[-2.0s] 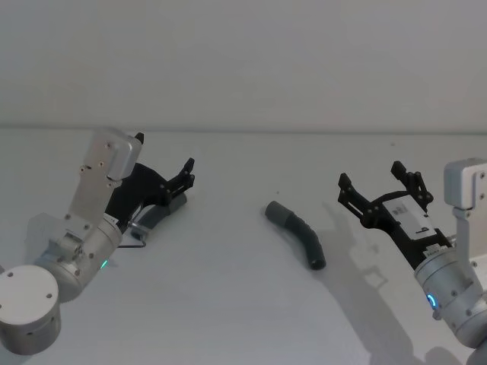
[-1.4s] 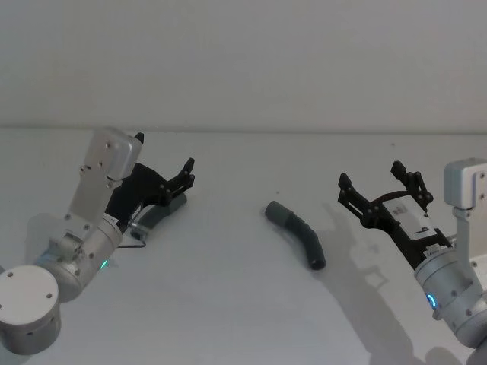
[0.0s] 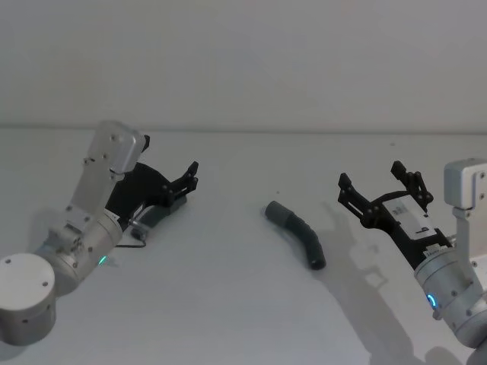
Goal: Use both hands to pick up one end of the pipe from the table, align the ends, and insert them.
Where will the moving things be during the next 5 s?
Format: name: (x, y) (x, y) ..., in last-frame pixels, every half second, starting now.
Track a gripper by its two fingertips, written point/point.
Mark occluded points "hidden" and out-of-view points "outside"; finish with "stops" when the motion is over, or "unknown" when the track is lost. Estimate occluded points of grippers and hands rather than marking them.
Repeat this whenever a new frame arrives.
robot's left gripper: (149, 137)/(195, 164) (152, 148)/(194, 176) (149, 156)/(188, 182) (145, 166)/(183, 191) (141, 176)/(178, 200) (143, 181)/(178, 206) (150, 184)/(184, 208) (154, 186)/(188, 210) (158, 189)/(189, 212) (165, 195)/(182, 207) (168, 197)/(179, 205)

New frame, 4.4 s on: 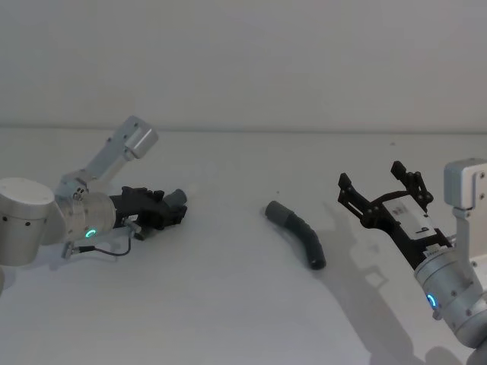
robot's right gripper: (343, 177)/(394, 165) (343, 177)/(394, 165) (341, 179)/(392, 166) (316, 204)/(362, 183) (290, 231)/(332, 207) (274, 226)/(315, 203) (272, 227)/(313, 203) (273, 240)/(311, 217) (276, 230)/(316, 210) (278, 235)/(317, 217) (278, 241)/(318, 223)

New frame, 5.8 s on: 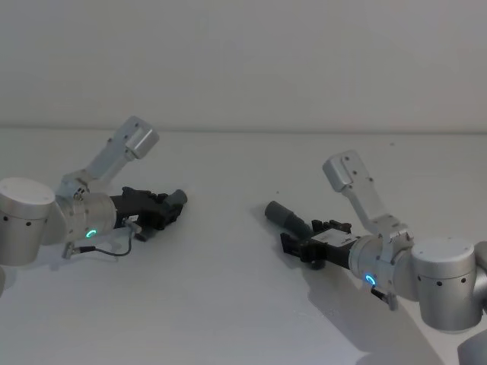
gray pipe with white connector: (164, 211) (164, 211) (164, 211) (164, 211) (164, 211) (164, 211) (163, 205) (164, 187) (166, 167) (161, 156) (172, 156)
gray corrugated pipe with socket: (299, 230) (299, 230) (299, 230) (299, 231) (297, 231) (297, 231) (296, 228) (293, 217) (289, 208) (285, 211) (281, 208)
robot's left gripper: (168, 197)/(179, 206) (168, 197)/(179, 205) (168, 197)/(179, 205) (168, 197)/(179, 205) (168, 197)/(179, 205) (168, 197)/(179, 205) (167, 194)/(179, 202) (167, 169)/(180, 178) (171, 153)/(182, 163) (170, 140)/(179, 154) (181, 141)/(187, 158)
robot's right gripper: (284, 239)/(312, 226) (286, 239)/(310, 228) (288, 238)/(308, 229) (290, 237)/(307, 230) (292, 237)/(305, 230) (293, 236)/(304, 231) (292, 235)/(304, 229) (288, 217)/(299, 211) (285, 214)/(295, 206) (286, 219)/(294, 208) (281, 216)/(289, 204)

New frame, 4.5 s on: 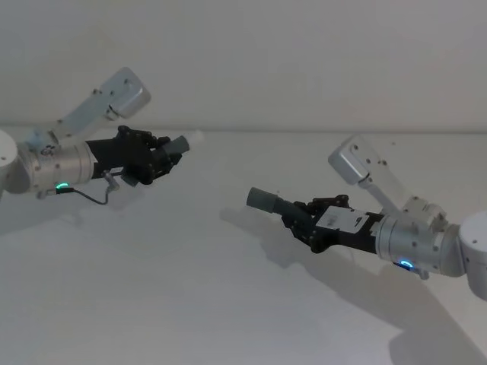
gray pipe with white connector: (161, 156) (172, 156) (177, 161) (181, 168) (183, 172) (183, 173) (183, 174) (183, 175) (184, 175) stops
gray corrugated pipe with socket: (285, 211) (281, 208) (279, 204) (277, 200) (275, 197) (275, 194) (274, 192) (274, 189) (274, 188) stops
robot's left gripper: (170, 140)/(179, 154) (181, 141)/(187, 158) (193, 152)/(195, 170) (194, 159)/(195, 177) (195, 160)/(196, 179) (195, 161)/(196, 180) (195, 162)/(195, 181) (193, 163)/(194, 182) (192, 163)/(193, 182) (195, 162)/(196, 181) (199, 165)/(200, 183)
robot's right gripper: (286, 219)/(294, 208) (281, 216)/(289, 204) (276, 212)/(285, 199) (276, 209)/(284, 196) (276, 206)/(284, 194) (275, 203)/(284, 191) (275, 201)/(283, 189) (274, 199)/(282, 187) (272, 196)/(280, 184) stops

